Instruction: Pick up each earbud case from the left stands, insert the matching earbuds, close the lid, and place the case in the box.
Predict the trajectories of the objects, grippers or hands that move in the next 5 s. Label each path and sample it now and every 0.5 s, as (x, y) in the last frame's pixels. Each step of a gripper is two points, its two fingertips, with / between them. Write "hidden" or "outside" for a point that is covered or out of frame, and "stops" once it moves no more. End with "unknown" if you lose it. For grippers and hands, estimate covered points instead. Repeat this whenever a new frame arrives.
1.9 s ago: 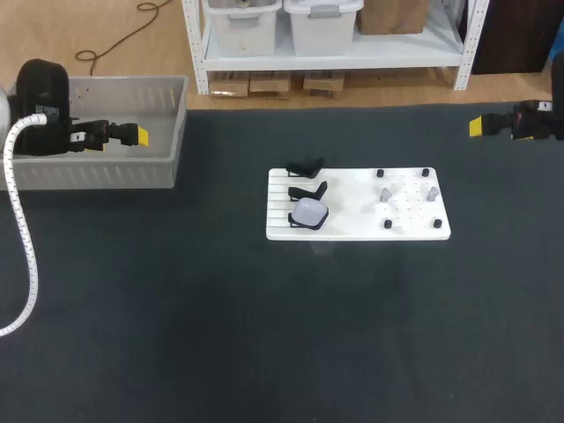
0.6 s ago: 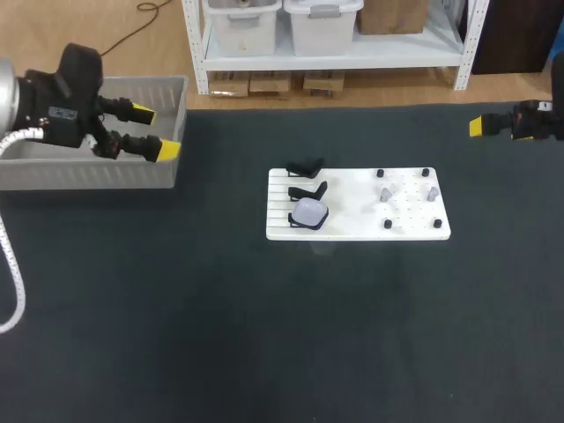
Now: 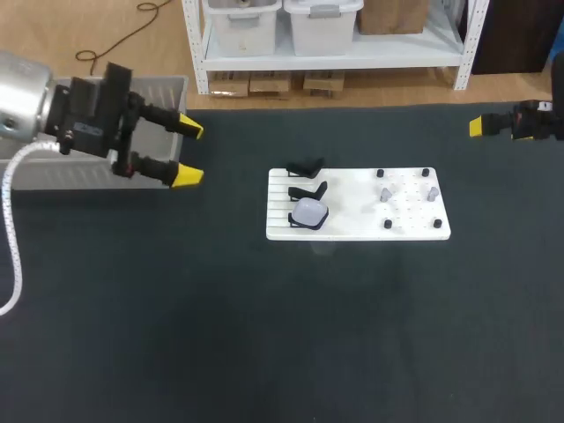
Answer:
robot's left gripper: (199, 133)/(199, 174) (225, 163)/(222, 205) (250, 184)/(246, 226) (272, 193)/(269, 233) (285, 194)/(284, 231) (292, 192)/(290, 222) (295, 193)/(287, 226) (293, 197)/(287, 229) (298, 199)/(292, 229) (302, 202)/(297, 229) (304, 201)/(300, 225)

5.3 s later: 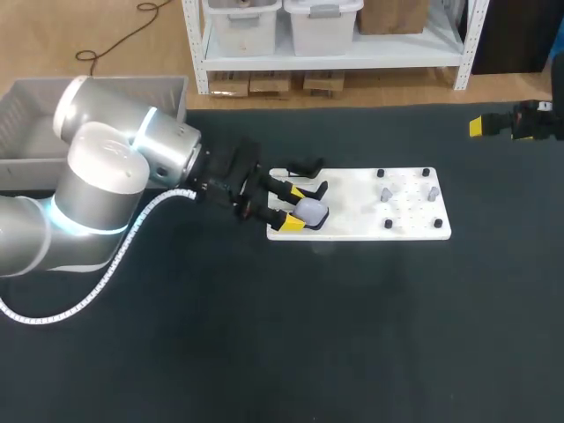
lavender earbud case: (309, 212) (309, 212) (309, 211) (301, 189) (293, 167) (285, 145) (291, 155) (297, 167) (294, 166) stops
robot's left gripper: (306, 204)/(302, 224) (308, 206)/(305, 223) (309, 211)/(307, 220) (303, 179)/(302, 188) (291, 144)/(289, 155) (287, 145)/(287, 156) (295, 159)/(294, 170) (300, 167)/(299, 178) (296, 166)/(295, 177) stops
robot's right gripper: (473, 131)/(512, 134) (473, 131)/(512, 134) (473, 131)/(512, 134) (473, 131)/(512, 134) (473, 131)/(512, 134) (473, 131)/(512, 134) (472, 132)/(511, 134) (439, 158)/(476, 150) (381, 182)/(421, 166) (336, 181)/(380, 164) (306, 179)/(350, 166)

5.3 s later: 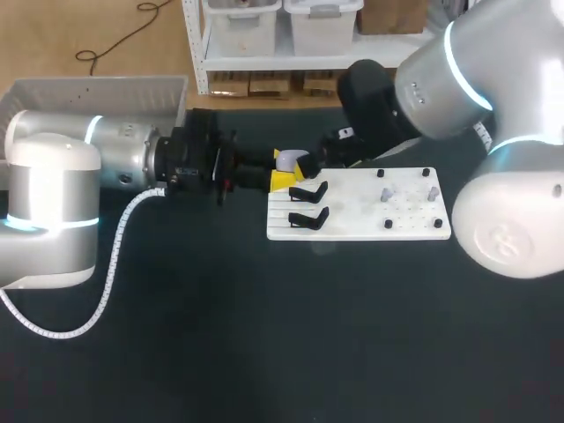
lavender earbud: (434, 193) (434, 193) (434, 193) (434, 193) (434, 193) (434, 193) (434, 193) (434, 193) (434, 193) (433, 188) (428, 183)
robot's right gripper: (300, 176)/(344, 163) (298, 171)/(341, 160) (308, 147)/(352, 136) (366, 150)/(411, 128) (414, 180)/(461, 155) (426, 186)/(452, 173) (427, 196)/(449, 186) (426, 200)/(446, 191) (429, 199)/(445, 192) (432, 198)/(440, 194) (426, 188)/(436, 184)

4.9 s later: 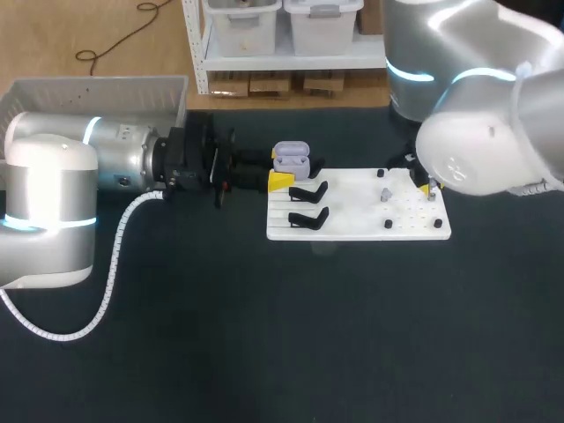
lavender earbud: (433, 184) (409, 179) (385, 174) (382, 171) (357, 155) (344, 145) (326, 136) (297, 141) (292, 144) (290, 148) (291, 151)
robot's right gripper: (429, 190)/(438, 186) (402, 185)/(413, 182) (381, 180)/(392, 178) (380, 177)/(391, 175) (354, 154)/(366, 155) (336, 148)/(348, 149) (324, 137)/(335, 140) (296, 144)/(307, 147) (290, 147)/(300, 150) (288, 151)/(299, 155) (290, 155)/(300, 158)

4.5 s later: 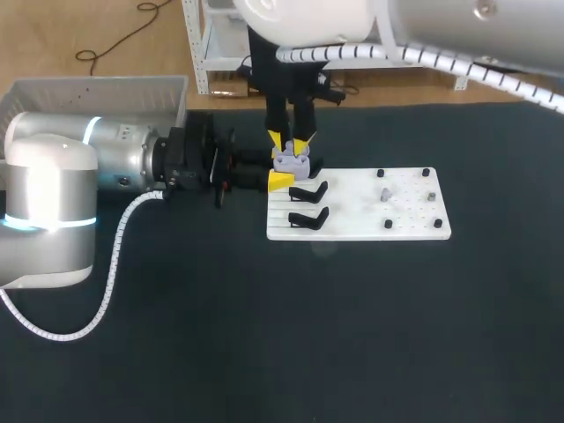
lavender earbud: (290, 148) (291, 151) (292, 153) (294, 156) (294, 158) (299, 160) stops
robot's right gripper: (288, 151)/(299, 155) (290, 155)/(300, 158) (290, 155)/(300, 158) (294, 158)/(303, 161) (283, 152)/(301, 159) (285, 133)/(337, 146) (345, 157)/(386, 164) (379, 177)/(410, 182) (372, 185)/(405, 186) (379, 190)/(407, 191) (380, 196)/(403, 198)

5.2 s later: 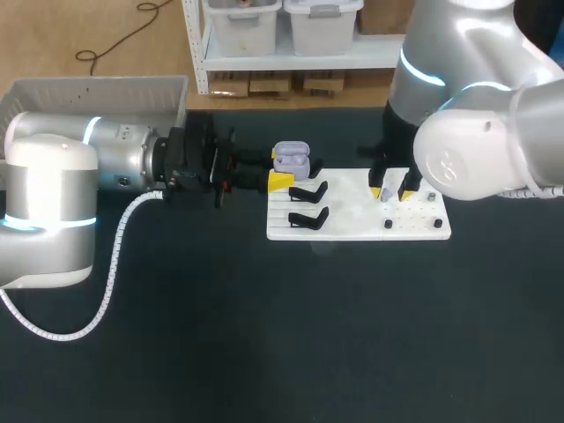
lavender earbud: (386, 194) (386, 194) (387, 194) (387, 195) (387, 194) (388, 186) (372, 164) (346, 135) (332, 122) (318, 127) (303, 134)
robot's right gripper: (379, 196)/(400, 198) (381, 195)/(398, 198) (383, 195)/(397, 197) (383, 195)/(396, 197) (383, 194)/(395, 196) (385, 189)/(394, 190) (389, 168)/(399, 170) (347, 132)/(358, 133) (326, 122)/(337, 123) (315, 122)/(326, 121) (290, 129)/(299, 125)

